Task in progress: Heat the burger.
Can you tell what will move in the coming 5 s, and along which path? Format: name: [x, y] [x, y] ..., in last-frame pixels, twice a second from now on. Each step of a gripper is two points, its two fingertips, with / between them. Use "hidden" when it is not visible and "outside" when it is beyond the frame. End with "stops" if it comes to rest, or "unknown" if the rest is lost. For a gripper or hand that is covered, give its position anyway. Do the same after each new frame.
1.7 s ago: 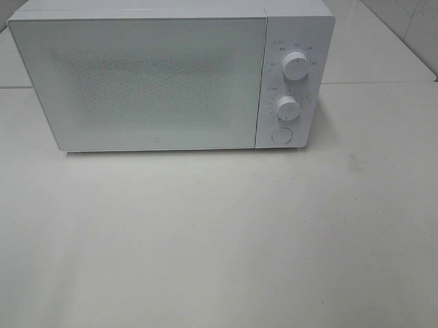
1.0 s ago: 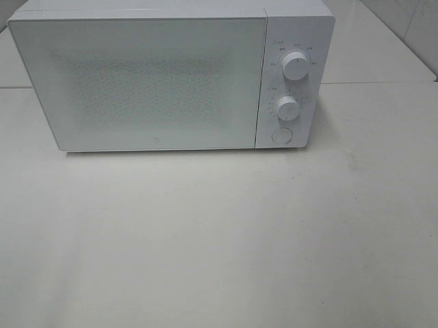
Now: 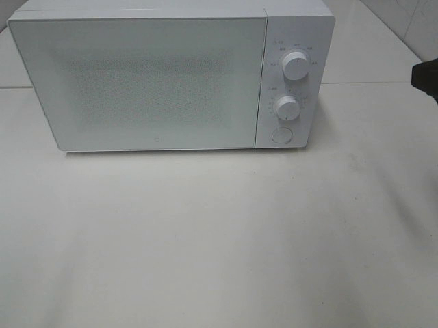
black robot gripper: [415, 71]/[420, 72] [373, 86]/[378, 88] [332, 120]/[337, 121] [317, 130]/[322, 131] [309, 133]/[314, 135] [305, 136]/[308, 139] [306, 143]/[307, 147] [303, 148]/[304, 152] [289, 143]/[290, 147] [283, 133]/[283, 137] [282, 134]/[282, 138]

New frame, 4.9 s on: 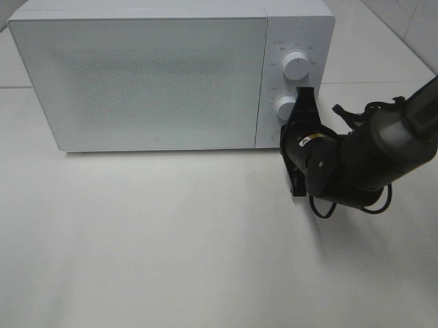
white microwave door: [146, 83] [146, 83] [146, 83] [146, 83] [146, 85] [130, 111] [87, 145] [44, 169] [39, 171] stops
black robot gripper: [283, 133]/[283, 137] [281, 136]/[281, 139] [280, 136]/[280, 139] [279, 134]/[279, 137] [279, 133]/[279, 136] [279, 133]/[279, 136] [279, 133]/[279, 136] [276, 133]/[277, 137] [267, 139]/[269, 143] [265, 172]/[268, 175] [280, 205]/[285, 207]

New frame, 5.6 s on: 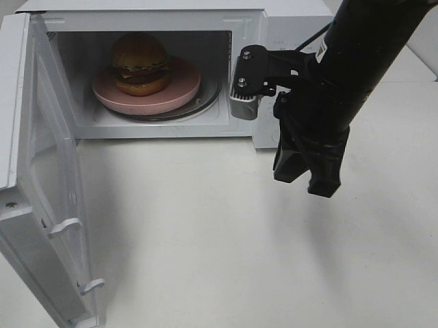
black robot gripper: [276, 174]/[291, 179] [286, 169]/[302, 148] [259, 163]/[270, 139] [238, 153]/[249, 130] [214, 145]/[222, 123] [183, 138]/[190, 115] [166, 133]/[172, 109] [159, 127]/[165, 102] [160, 121]/[165, 98] [163, 118]/[166, 96] [161, 117]/[164, 99]

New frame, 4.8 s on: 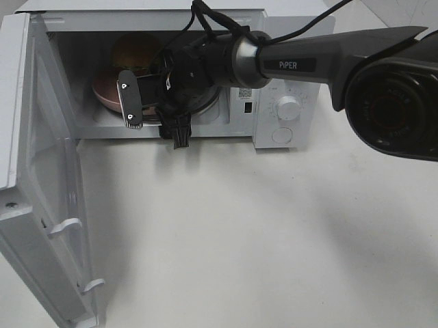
pink plate: [146, 86] [151, 88] [155, 89] [156, 89] [153, 94] [160, 100] [174, 115] [193, 123] [215, 131] [251, 137] [287, 142]
burger: [140, 64] [146, 65] [152, 66] [151, 67] [144, 72] [150, 77] [162, 91] [180, 96] [201, 101] [236, 104] [271, 106]
black robot gripper: [162, 118]/[166, 97] [160, 116]/[162, 103] [159, 114]/[160, 108] [159, 116]/[159, 110] [159, 125]/[158, 119] [173, 137]/[171, 130] [189, 156]/[187, 148] [211, 170]/[208, 162] [236, 184]/[232, 175] [272, 199]/[268, 187] [309, 213]/[303, 199]

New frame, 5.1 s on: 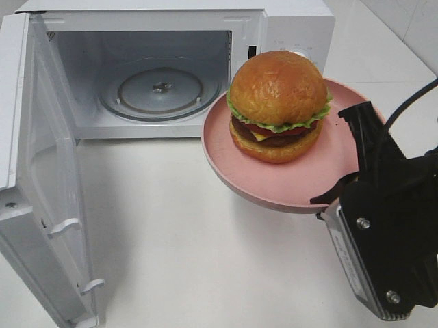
pink plate: [294, 143] [333, 157] [374, 169] [401, 176] hidden hidden hidden hidden hidden hidden hidden
burger: [278, 107] [316, 116] [355, 125] [381, 130] hidden hidden hidden hidden hidden hidden hidden
black robot gripper: [316, 216]/[310, 201] [355, 233]/[349, 216] [392, 249]/[386, 231] [413, 258]/[409, 238] outside outside outside outside [437, 232]/[437, 220] [437, 234]/[437, 222] [437, 237]/[437, 226]

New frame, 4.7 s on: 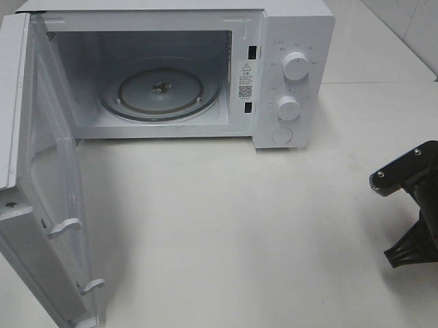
black robot gripper: [437, 235]/[437, 224] [437, 238]/[437, 227] [430, 236]/[426, 219] [415, 226]/[409, 198] [400, 217]/[391, 178] outside outside outside outside outside outside

